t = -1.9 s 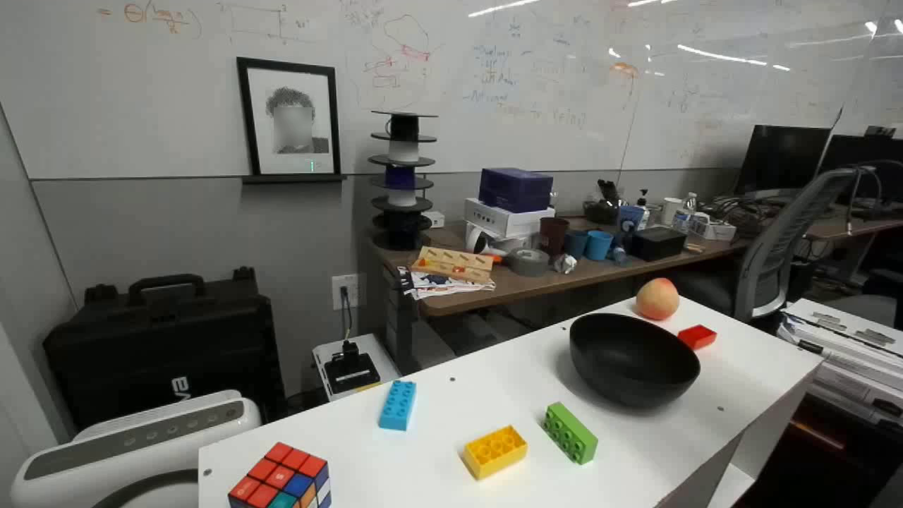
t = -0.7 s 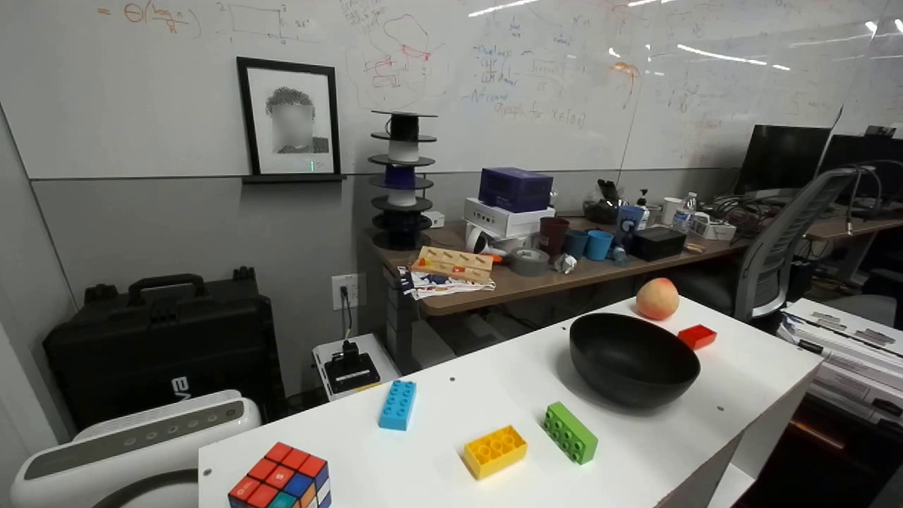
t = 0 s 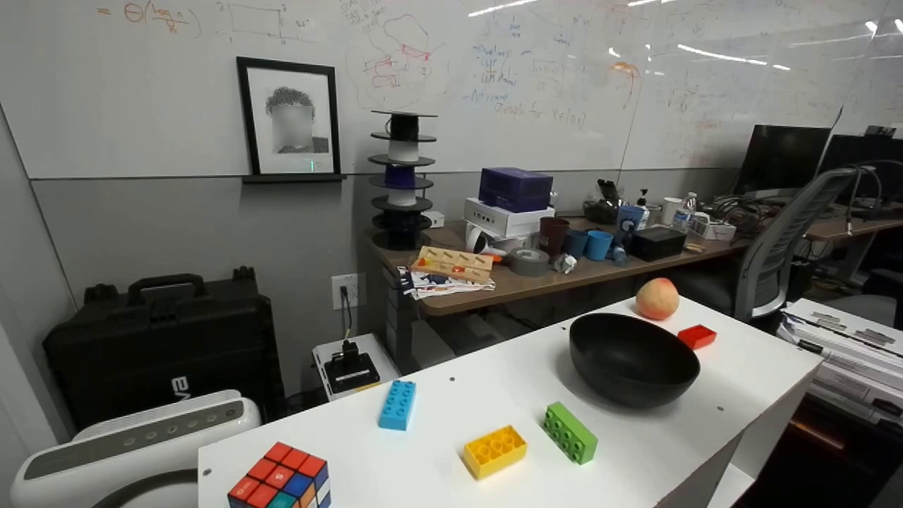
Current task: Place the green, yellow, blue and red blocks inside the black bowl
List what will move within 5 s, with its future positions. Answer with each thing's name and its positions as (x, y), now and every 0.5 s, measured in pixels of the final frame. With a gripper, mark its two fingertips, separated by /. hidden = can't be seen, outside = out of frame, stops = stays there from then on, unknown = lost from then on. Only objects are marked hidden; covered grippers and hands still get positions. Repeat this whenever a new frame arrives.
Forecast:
green toy block: (570, 432) (570, 432) (570, 432) (570, 432) (570, 432) (571, 433) (579, 438) (611, 396) (643, 326) (640, 339) (632, 365)
gripper: outside (885, 257)/(810, 284) (708, 315)/(644, 331) (633, 369)/(573, 386) (616, 402)/(561, 431) (593, 427)/(548, 453) (580, 442)/(562, 452) (618, 411)/(598, 417) (650, 332)/(628, 330) (653, 317)/(621, 317) (650, 318)/(585, 325)

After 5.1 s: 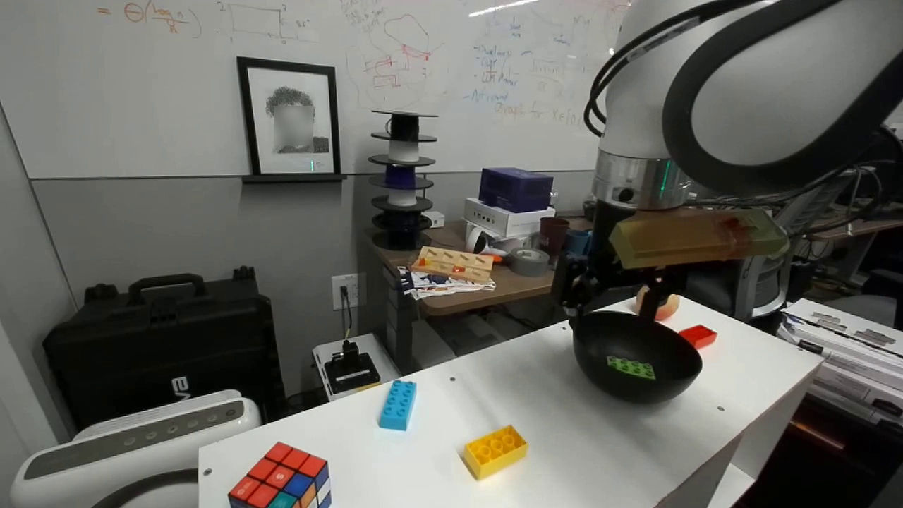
yellow toy block: (495, 452) (495, 452) (495, 452) (497, 446) (507, 420) (516, 393) (560, 357) (634, 325) (625, 354) stops
gripper: (643, 321)/(578, 329) (597, 365)/(515, 368) (573, 415)/(493, 402) (537, 449)/(463, 430) (508, 462)/(453, 446) (496, 432)/(470, 425) (583, 358)/(557, 350) (660, 324)/(633, 318) (673, 318)/(609, 310) (593, 335)/(515, 339) (501, 348)/(424, 359)

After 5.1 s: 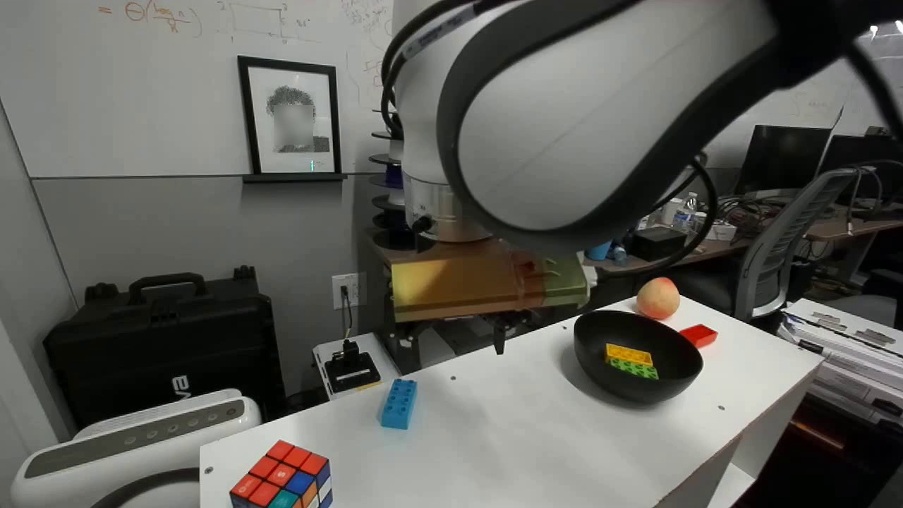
blue toy block: (398, 405) (398, 405) (398, 405) (398, 405) (399, 404) (411, 393) (440, 354) (550, 329) (665, 330) (658, 347) (652, 363)
gripper: (496, 348)/(420, 358) (467, 365)/(401, 371) (444, 380)/(375, 389) (444, 398)/(374, 412) (443, 405)/(379, 419) (427, 407)/(400, 413) (450, 356)/(423, 360) (552, 317)/(527, 320) (682, 328)/(651, 332) (744, 308)/(674, 308) (804, 318)/(728, 303)

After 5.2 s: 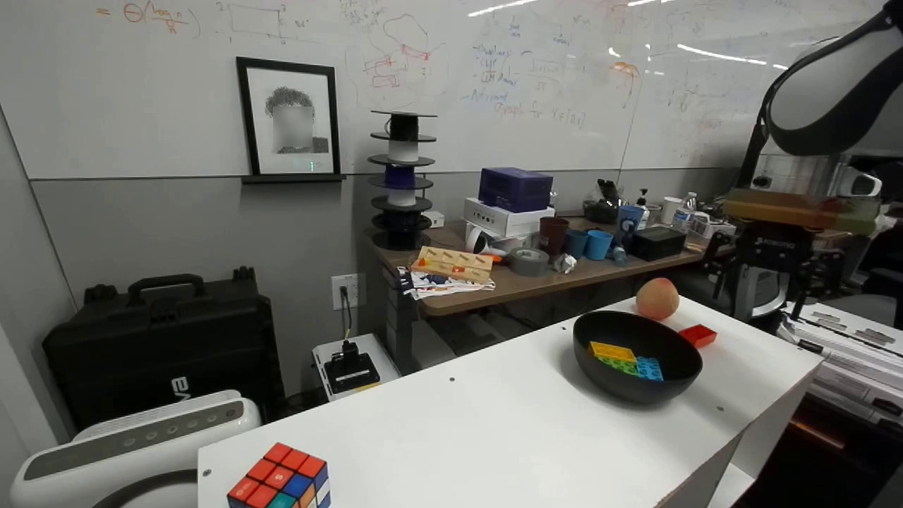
red toy block: (697, 337) (697, 337) (697, 337) (697, 337) (695, 337) (688, 322) (683, 281) (721, 283) (665, 315) (629, 317) (620, 327)
gripper: (792, 319)/(720, 301) (740, 308)/(680, 289) (735, 330)/(678, 311) (742, 342)/(686, 323) (721, 350)/(675, 335) (699, 343)/(678, 336) (688, 291)/(666, 283) (748, 289)/(717, 282) (676, 330)/(647, 329) (638, 316)/(611, 314) (666, 325)/(603, 324)

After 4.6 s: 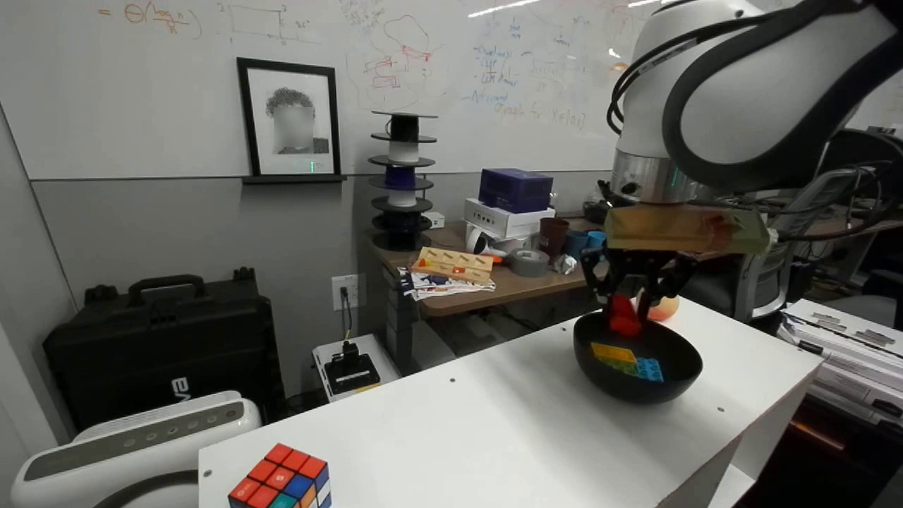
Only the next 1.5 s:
red toy block: (624, 316) (619, 330) (614, 344) (611, 353)
gripper: (640, 318)/(609, 316) (684, 324)/(614, 328) (785, 241)/(717, 270) unknown

